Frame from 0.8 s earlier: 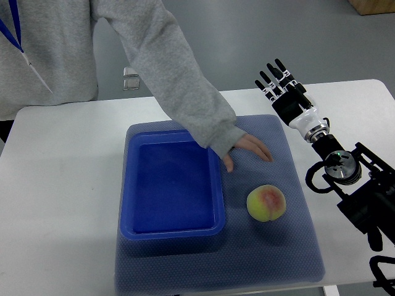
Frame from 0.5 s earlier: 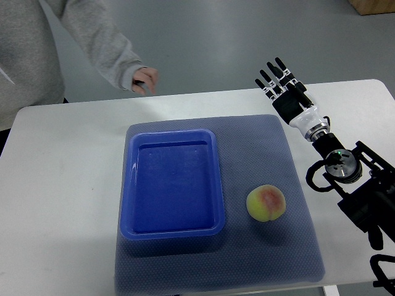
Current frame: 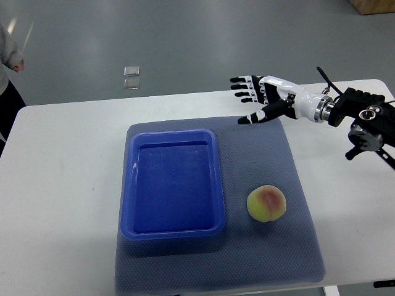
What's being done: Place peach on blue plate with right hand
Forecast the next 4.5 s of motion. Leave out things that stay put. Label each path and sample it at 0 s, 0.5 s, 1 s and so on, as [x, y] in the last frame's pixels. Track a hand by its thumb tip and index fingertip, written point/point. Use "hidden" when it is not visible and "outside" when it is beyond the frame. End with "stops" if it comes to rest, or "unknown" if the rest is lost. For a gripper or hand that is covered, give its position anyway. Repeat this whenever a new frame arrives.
yellow-red peach: [266, 203] [266, 203] [266, 203] [266, 203] [261, 179] [233, 100] [174, 151] [163, 182] [166, 180] [166, 180]
right robot hand: [239, 121]/[231, 80] [275, 173]/[244, 137] [286, 205]/[249, 168] [278, 220]/[249, 182] [263, 193]/[242, 165] [235, 114]/[213, 83] [175, 164]/[156, 139] [171, 192]/[148, 163] [204, 147]/[187, 111] [250, 60]/[260, 28]

